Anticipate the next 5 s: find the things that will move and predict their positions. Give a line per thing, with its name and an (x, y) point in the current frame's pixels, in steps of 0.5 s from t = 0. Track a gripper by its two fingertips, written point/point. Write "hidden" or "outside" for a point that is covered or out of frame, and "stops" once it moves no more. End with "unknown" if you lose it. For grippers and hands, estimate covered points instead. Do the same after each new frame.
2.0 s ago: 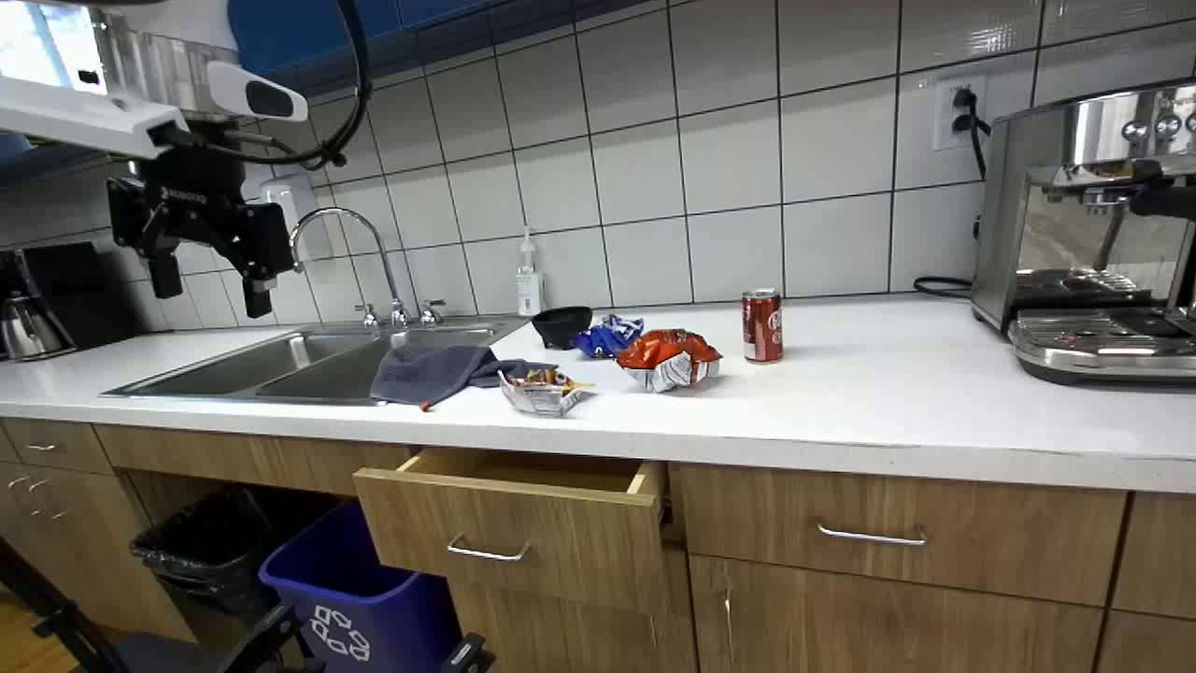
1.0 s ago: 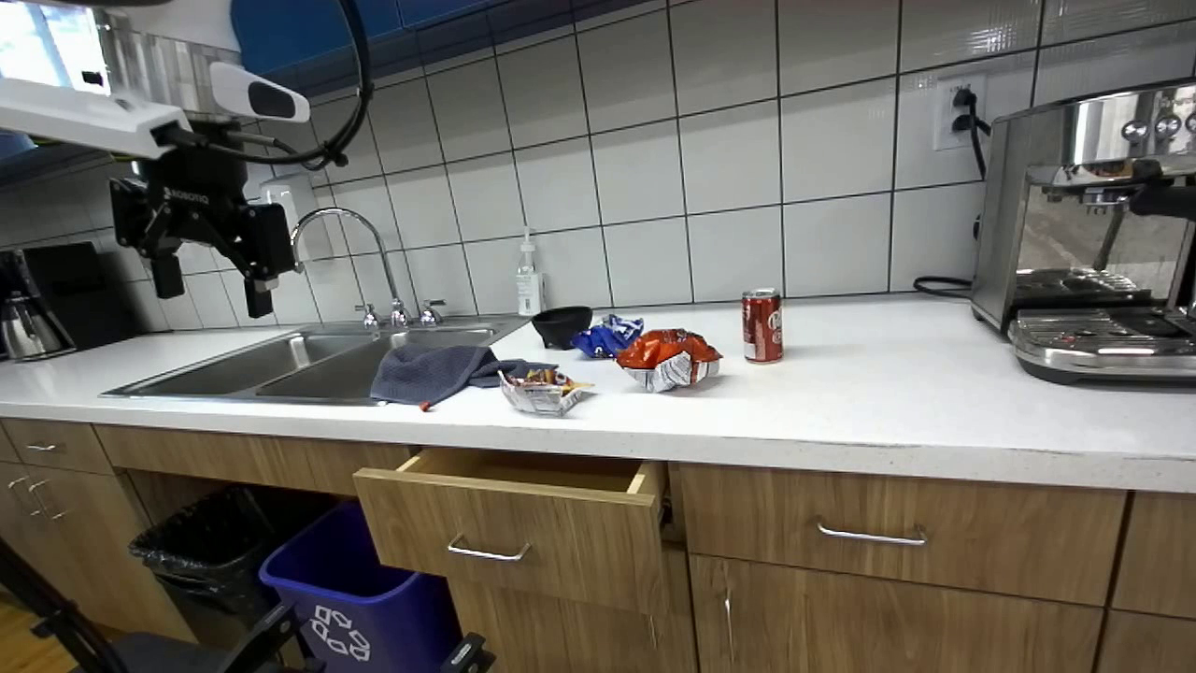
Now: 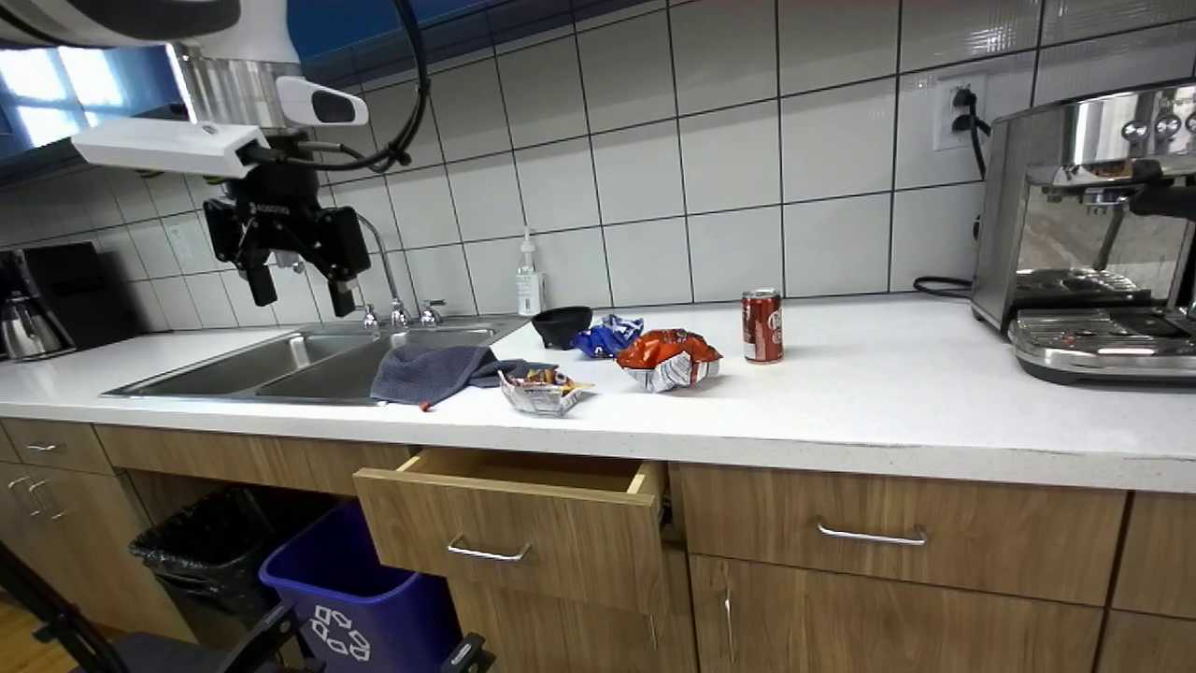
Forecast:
gripper: (346, 311)/(271, 303) (385, 326)/(312, 324) (420, 344)/(349, 344) (444, 368)/(375, 369) (470, 395)/(401, 397) (499, 422)/(428, 425) (522, 440)/(452, 448) (540, 449)/(472, 458) (549, 454)/(485, 462) (551, 463)/(489, 469) (553, 470)/(493, 475)

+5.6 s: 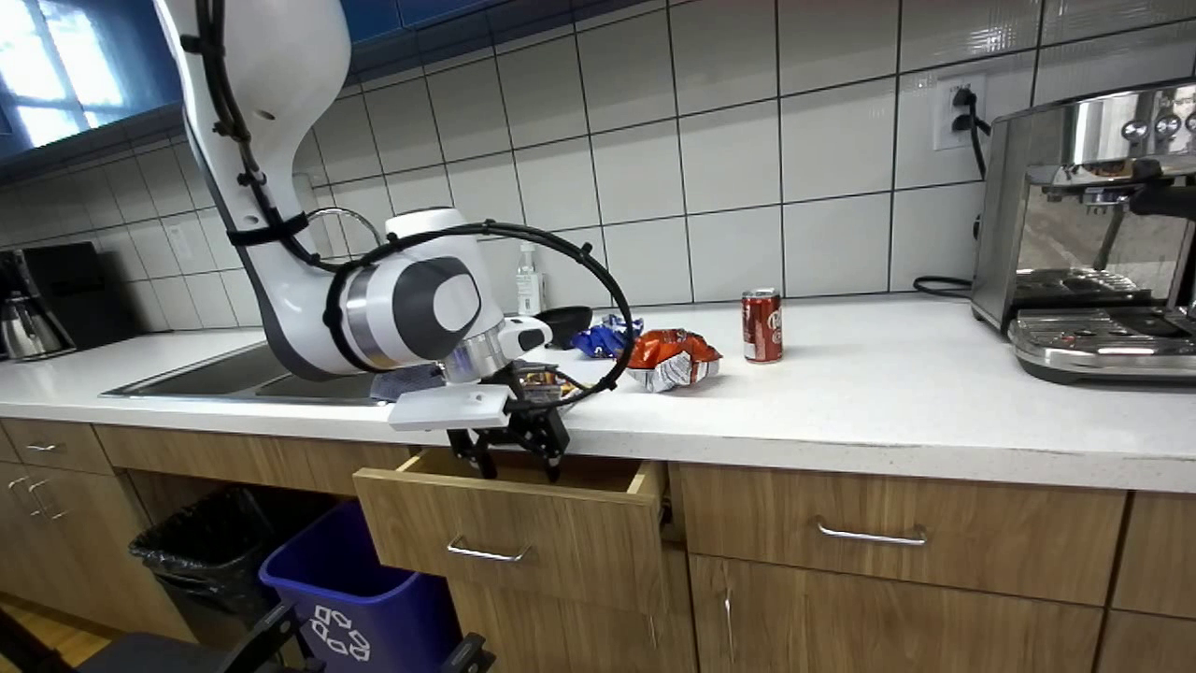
wooden drawer with metal handle: (514, 523) (513, 525) (508, 533) (503, 540) (499, 545) (494, 550) (490, 555) (488, 557) stops
gripper: (552, 478)/(492, 482) (549, 482)/(490, 484) (541, 492)/(483, 492) (528, 510)/(469, 507) (520, 519)/(461, 516) (513, 532)/(452, 528) (507, 540)/(445, 536) (503, 546)/(441, 540) (500, 550)/(437, 544) (496, 556)/(433, 548) (488, 545)/(425, 537)

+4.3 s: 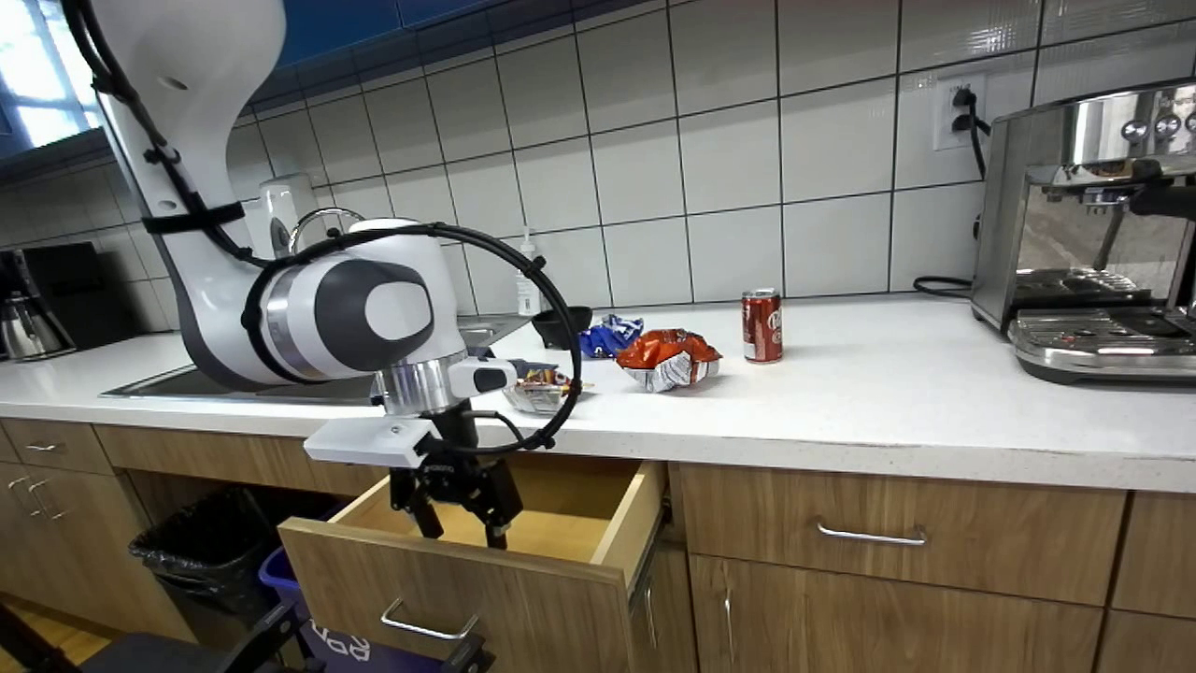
gripper: (497, 554)/(434, 547) (493, 553)/(430, 544) (482, 515)/(421, 507) (475, 455)/(416, 447) (470, 408)/(410, 399) (496, 372)/(434, 364) (523, 360)/(464, 351) (547, 361)/(491, 353) (561, 362)/(507, 354) (569, 367)/(516, 359) (571, 371)/(519, 363)

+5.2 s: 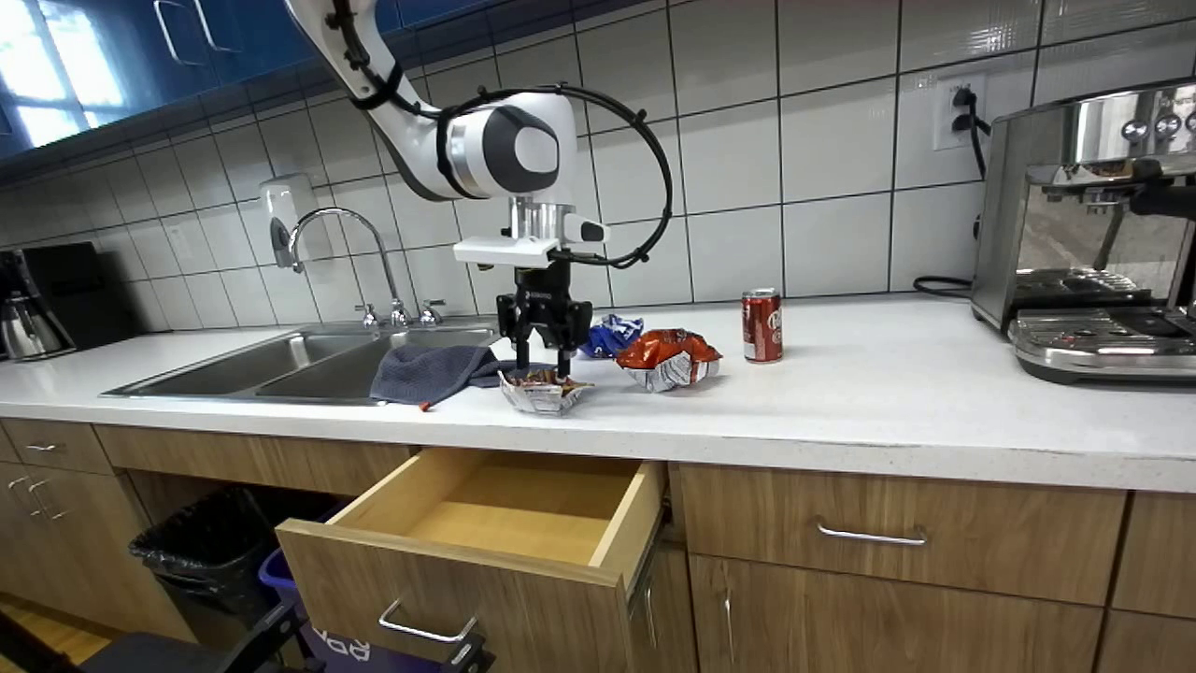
yellow and white snack bag: (544, 393) (541, 392) (538, 391) (533, 389) (504, 387) (470, 390) (435, 417) (419, 446) (420, 468) (423, 487) (437, 508)
gripper: (565, 376)/(524, 369) (549, 379)/(538, 378) (546, 380)/(545, 379) (537, 375)/(537, 375) (513, 370)/(512, 370) (475, 375)/(475, 375) (439, 400)/(439, 400) (421, 431)/(420, 431) (422, 448)/(421, 448) (424, 468)/(424, 467) (433, 476)/(419, 472)

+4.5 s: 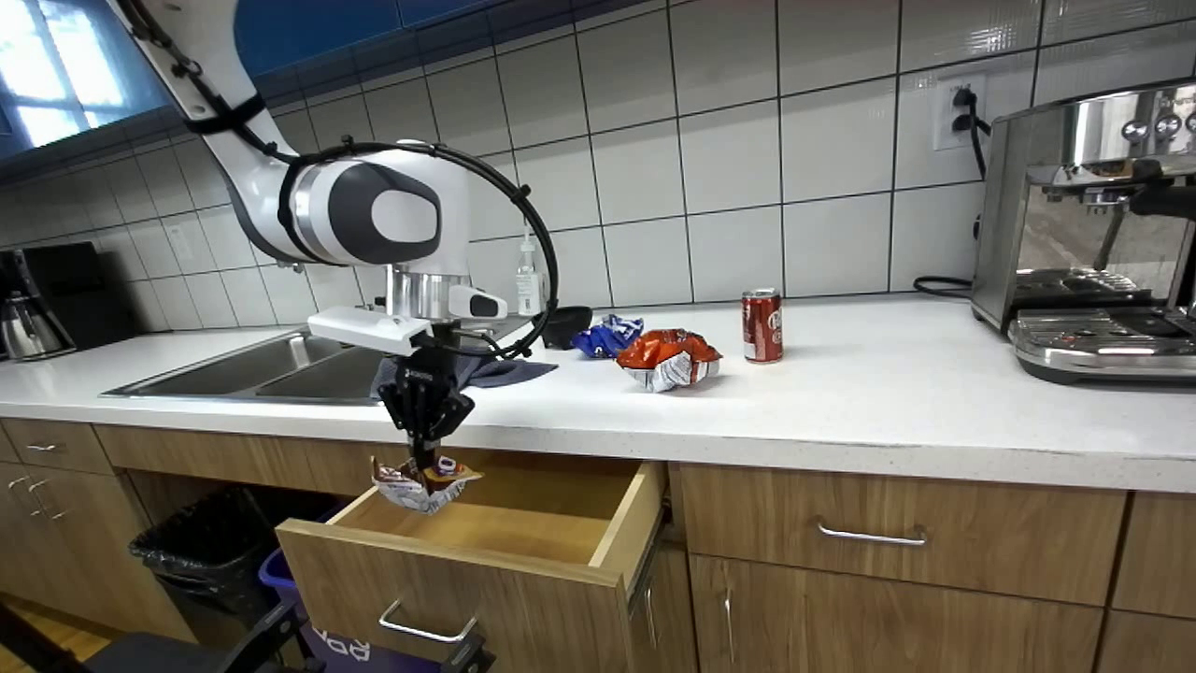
yellow and white snack bag: (422, 486) (436, 507) (450, 527) (462, 544) stops
gripper: (424, 467)/(424, 466) (432, 476)/(420, 473) (447, 464)/(402, 453) (456, 429)/(396, 416) (488, 392)/(426, 381) (525, 352)/(463, 343) (569, 325)/(509, 316) (605, 313)/(546, 304) (628, 308)/(576, 296) (636, 317)/(596, 301) (642, 328)/(611, 307)

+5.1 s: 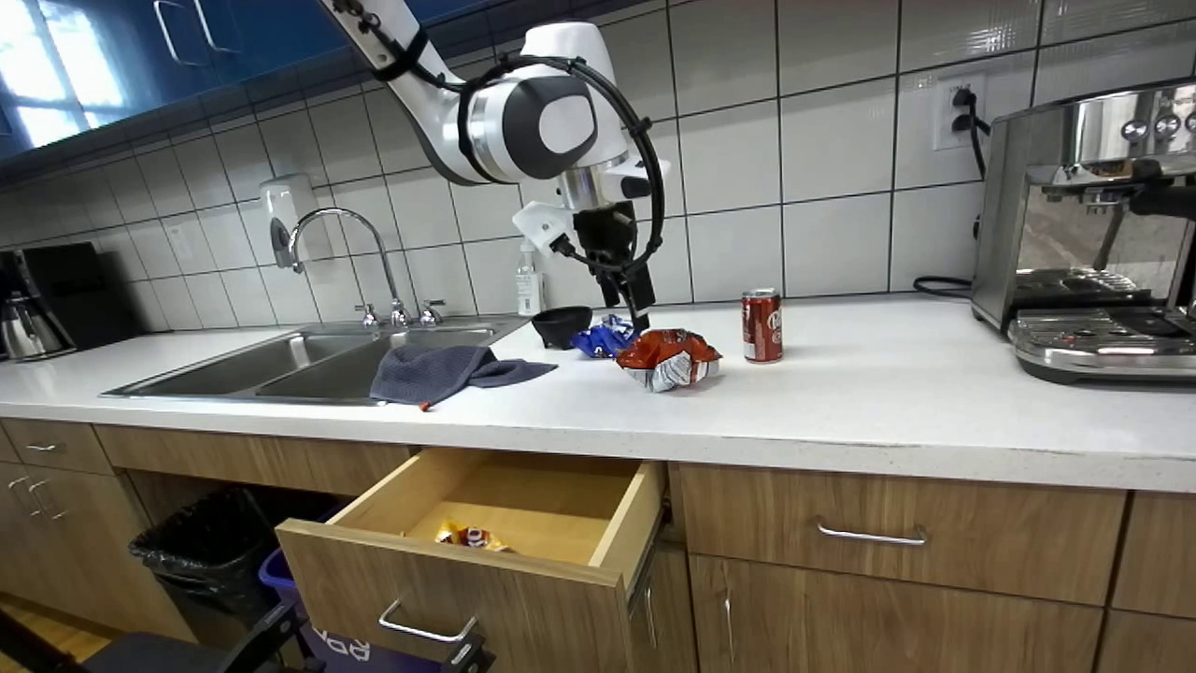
red-orange chip bag: (669, 359) (669, 359) (669, 359) (669, 359) (670, 360) (671, 360) (671, 359) (671, 357) (669, 353) (663, 349) (636, 350)
gripper: (644, 329)/(614, 308) (663, 336)/(637, 312) (673, 340)/(649, 314) (676, 342)/(655, 317) (674, 344)/(654, 319) (677, 346)/(658, 321) (678, 348)/(661, 326) (673, 345)/(668, 338) (668, 341)/(668, 341) (657, 335)/(657, 335) (629, 334)/(629, 334)

